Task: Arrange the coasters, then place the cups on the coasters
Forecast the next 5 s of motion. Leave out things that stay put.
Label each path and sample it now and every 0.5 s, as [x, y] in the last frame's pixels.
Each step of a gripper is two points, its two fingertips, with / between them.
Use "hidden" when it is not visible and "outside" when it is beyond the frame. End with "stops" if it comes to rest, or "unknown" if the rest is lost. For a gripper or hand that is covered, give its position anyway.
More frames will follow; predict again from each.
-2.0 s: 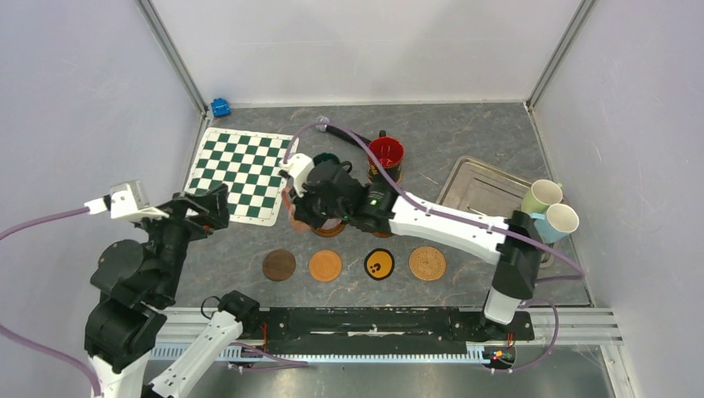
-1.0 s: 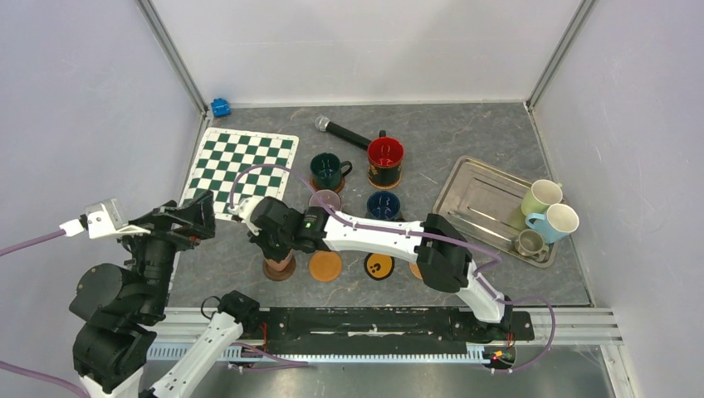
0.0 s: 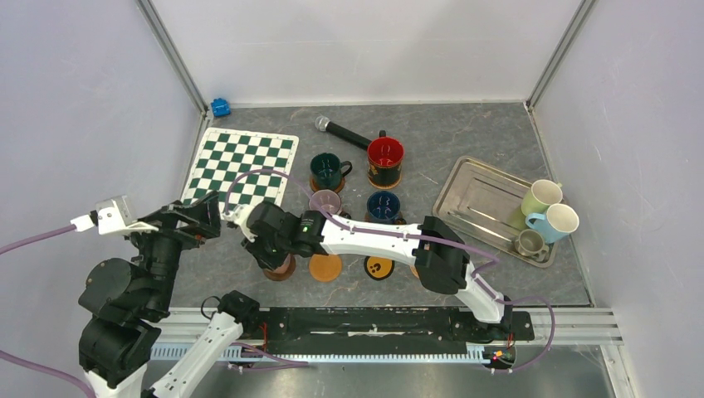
light green mug: [541, 198] [541, 198] [541, 198] [541, 198] [541, 198] [541, 198] [538, 198] [531, 196] [504, 181] [467, 173] [412, 181]
robot's left gripper: [181, 199]/[215, 190] [205, 194]/[240, 187] [263, 192]/[295, 191] [268, 201]/[300, 203] [269, 203]/[301, 205] [260, 201]/[293, 202] [257, 202]/[290, 202] [251, 206]/[285, 205] [258, 208]/[291, 209] [268, 212]/[299, 215] [266, 211]/[298, 213]
robot's right gripper: [261, 265]/[264, 261] [293, 209]/[299, 204] [394, 170]/[403, 168] [476, 161]/[486, 162] [527, 175]/[539, 179] [529, 180]/[542, 184] [530, 181]/[536, 183] [522, 181]/[523, 181] [497, 167]/[498, 167] [461, 156]/[462, 156] [401, 175]/[401, 174]

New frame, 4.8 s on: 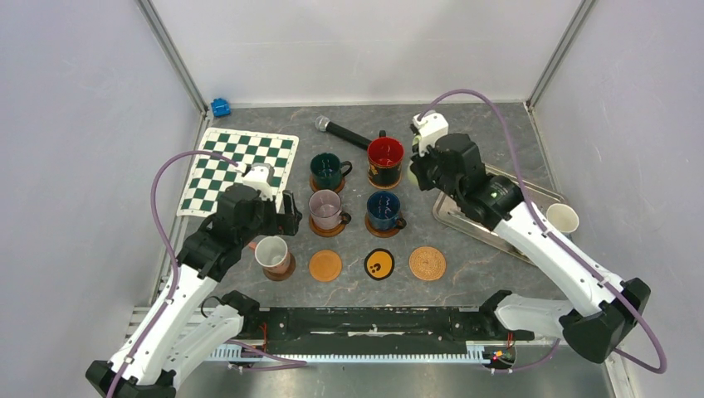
light green mug: [424, 173] [384, 201] [353, 216] [332, 233] hidden hidden hidden hidden hidden hidden [320, 257]
robot's left gripper: [268, 211]/[300, 214] [251, 208]/[285, 208] [229, 211]/[264, 205] [206, 215]/[242, 204] [201, 218]/[237, 205] [197, 220]/[233, 206] [195, 220]/[231, 206] [196, 220]/[231, 207] [197, 220]/[233, 207] [215, 214]/[250, 206] [245, 212]/[279, 211]
robot's right gripper: [413, 165]/[414, 165] [374, 199]/[375, 199] [340, 216]/[341, 215] [319, 233]/[320, 233] [306, 252]/[306, 251] [313, 259]/[314, 258] [310, 261]/[311, 261] [309, 266]/[310, 265] [305, 267]/[309, 260] [332, 206]/[338, 200] [424, 210]/[431, 209]

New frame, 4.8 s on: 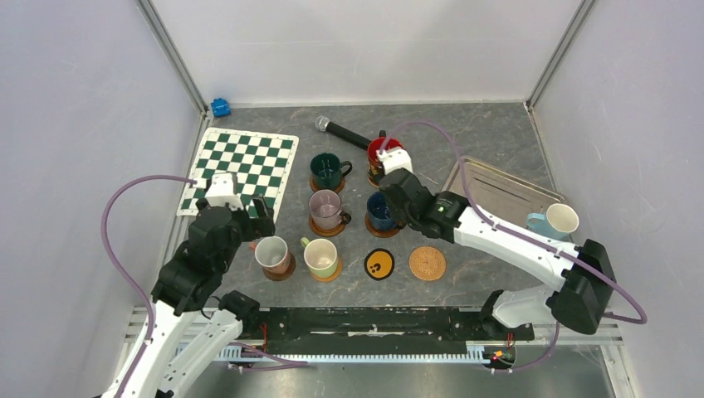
robot's left gripper: [236, 211]/[271, 208] [252, 214]/[285, 214] [254, 214]/[287, 215] [256, 214]/[289, 216] [251, 214]/[284, 214] [246, 215]/[280, 215] stops
robot's right gripper: [393, 202]/[399, 199] [474, 210]/[483, 211] [508, 224]/[520, 228] [512, 224]/[525, 228] [512, 233]/[526, 237] [512, 233]/[514, 234] [495, 213]/[497, 214] [454, 206]/[456, 206] [411, 244]/[412, 244] [370, 256]/[372, 255] [367, 263]/[369, 262]

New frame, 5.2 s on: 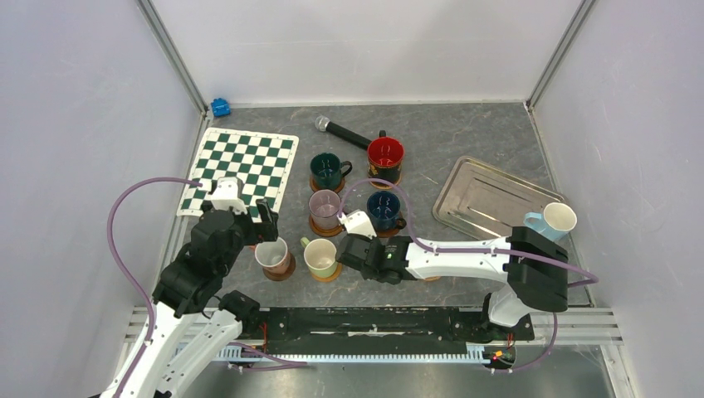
light blue mug: [552, 221] [552, 221] [552, 221] [552, 221] [552, 221] [552, 221] [552, 221] [551, 221] [548, 221] [536, 215] [488, 203]
robot's right gripper: [367, 263]/[369, 262] [368, 263]/[369, 262] [369, 264]/[370, 263] [367, 265]/[372, 263] [368, 238]/[375, 235] [462, 177]/[475, 179] [543, 187]/[560, 196] [540, 205]/[556, 214] [537, 210]/[545, 214] [535, 210]/[536, 211] [481, 191]/[481, 191]

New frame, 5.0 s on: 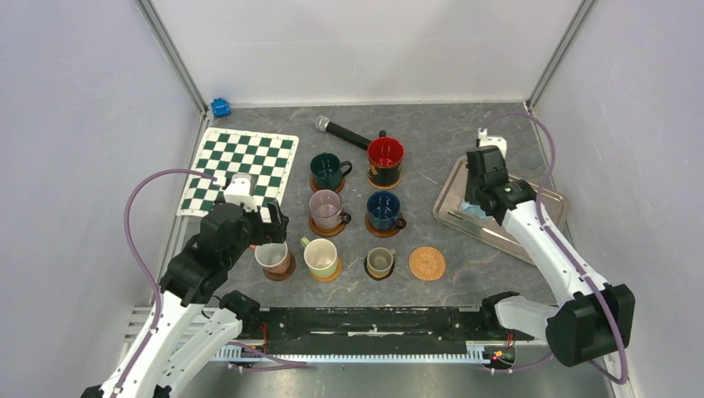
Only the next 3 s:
light blue mug: [482, 201] [439, 226] [431, 245] [429, 253] stops
robot's right gripper: [476, 193]/[477, 193] [429, 219]/[430, 219] [423, 240]/[423, 240] [418, 248]/[419, 248] [418, 252]/[419, 252] [414, 252]/[419, 251] [401, 230]/[426, 222]

